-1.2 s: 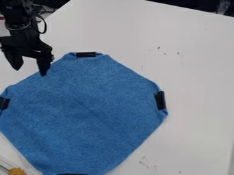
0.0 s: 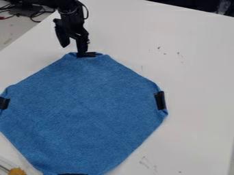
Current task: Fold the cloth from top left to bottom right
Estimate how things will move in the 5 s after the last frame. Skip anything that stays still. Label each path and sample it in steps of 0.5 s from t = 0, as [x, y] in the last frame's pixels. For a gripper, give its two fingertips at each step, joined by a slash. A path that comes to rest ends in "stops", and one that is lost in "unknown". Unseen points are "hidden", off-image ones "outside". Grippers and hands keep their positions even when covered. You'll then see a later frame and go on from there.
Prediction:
blue cloth: [79, 113] [79, 113] [79, 113] [80, 112] [80, 110] [80, 108] [79, 104] [79, 108] [78, 117] [78, 121] [78, 122]
black robot gripper: [64, 47]/[82, 56] [68, 47]/[85, 56] [71, 48]/[88, 56] [73, 49]/[88, 57] [80, 53]/[86, 56] [81, 51]/[85, 52] [79, 44]/[83, 46] [72, 55]/[77, 57] [63, 76]/[68, 79] [59, 95]/[63, 97] [58, 111]/[62, 113]

